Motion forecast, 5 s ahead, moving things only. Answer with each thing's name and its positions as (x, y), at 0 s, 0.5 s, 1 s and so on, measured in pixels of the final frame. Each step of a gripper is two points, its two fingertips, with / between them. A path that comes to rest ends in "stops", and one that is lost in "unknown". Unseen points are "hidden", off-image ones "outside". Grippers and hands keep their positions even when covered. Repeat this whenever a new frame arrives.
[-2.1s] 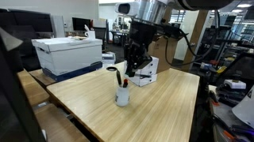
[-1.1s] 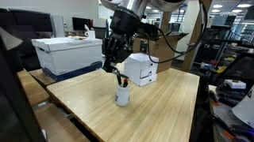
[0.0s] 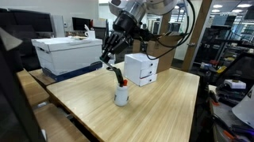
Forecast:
green pen: (111, 67) (113, 67) (114, 67) (114, 69) (114, 68) (115, 68) (115, 70) (118, 73) (119, 76) (119, 77) (121, 77)
white cup: (121, 95) (121, 95) (122, 96) (122, 96) (122, 96) (122, 95) (122, 96) (123, 96) (124, 98) stops
long black pen: (121, 83) (121, 83) (121, 83) (121, 83) (122, 83) (122, 83) (122, 83) (123, 84) (126, 85) stops
gripper: (103, 61)/(105, 62) (105, 60)/(107, 60) (107, 60)/(108, 60) (105, 61)/(106, 61) (105, 60)/(107, 61) (106, 59)/(107, 59) (107, 60)/(108, 60) (111, 67)/(113, 67) (112, 70)/(114, 71) (112, 70)/(113, 70) (115, 70)/(116, 71)

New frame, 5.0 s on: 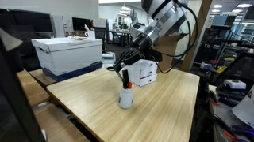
green pen: (121, 77) (122, 78) (125, 78) (125, 78) (125, 78) (125, 78) (124, 78) (123, 81) (120, 90) (115, 94) (112, 94)
gripper: (115, 70)/(116, 71) (118, 71)/(119, 71) (120, 71)/(121, 72) (119, 71)/(124, 73) (119, 68)/(128, 71) (117, 67)/(128, 72) (116, 71)/(128, 82) (126, 83)/(138, 95) (120, 69)/(131, 80) (120, 59)/(133, 71) (118, 62)/(131, 73)

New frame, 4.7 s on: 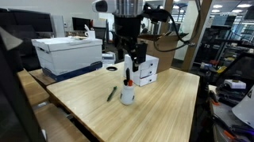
gripper: (121, 60)/(134, 70) (113, 66)/(126, 78) (112, 80)/(125, 91) (108, 89)/(120, 101) (102, 88)/(112, 99) (102, 90)/(110, 99) (104, 94)/(109, 99) (104, 93)/(111, 99) (105, 95)/(110, 99) (104, 94)/(112, 100) (106, 97)/(113, 101)

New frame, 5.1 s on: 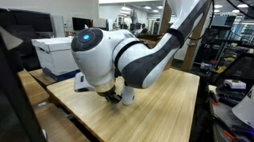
green pen: (112, 94) (117, 96) (118, 97) stops
gripper: (107, 98)/(113, 101) (109, 100)/(110, 100) (108, 99)/(108, 100) (105, 91)/(110, 96) (110, 86)/(118, 96) (111, 88)/(119, 101) (111, 90)/(118, 102) (109, 91)/(116, 103) (110, 93)/(115, 103) (111, 96)/(113, 100) (112, 96)/(113, 98)

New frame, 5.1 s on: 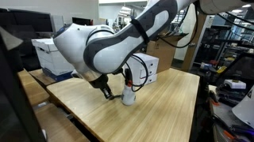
green pen: (120, 96) (118, 92) (114, 83) (115, 74) (116, 65) (116, 60) (117, 59) (120, 58) (125, 59) (126, 63) (127, 64)
gripper: (112, 96)/(113, 98) (108, 94)/(109, 95) (105, 82)/(106, 84) (105, 72)/(105, 73) (105, 57)/(105, 58) (107, 49)/(106, 50) (110, 48)/(110, 48) (114, 46)/(114, 46) (121, 46)/(121, 46) (122, 48)/(122, 48) (123, 50)/(123, 51)

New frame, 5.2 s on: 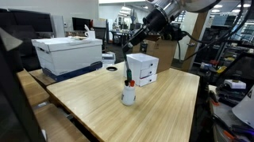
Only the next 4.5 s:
green pen: (127, 64) (127, 67) (128, 71) (129, 76) (129, 80) (129, 83) (130, 83) (130, 84) (131, 85) (137, 90)
red-capped marker: (130, 90) (130, 90) (130, 90) (130, 90) (130, 90) (130, 90) (130, 90) (130, 90) (130, 90) (135, 90)
long black pen: (129, 83) (129, 83) (130, 83) (130, 83) (130, 83) (130, 83) (131, 83) (131, 83) (132, 84) (138, 91)
gripper: (124, 51)/(124, 51) (124, 53)/(125, 53) (125, 58)/(125, 58) (126, 64)/(127, 65) (127, 69)/(128, 70) (127, 73)/(128, 74) (127, 71)/(130, 76) (127, 64)/(132, 73) (132, 70)/(138, 83) (144, 77)/(150, 89)

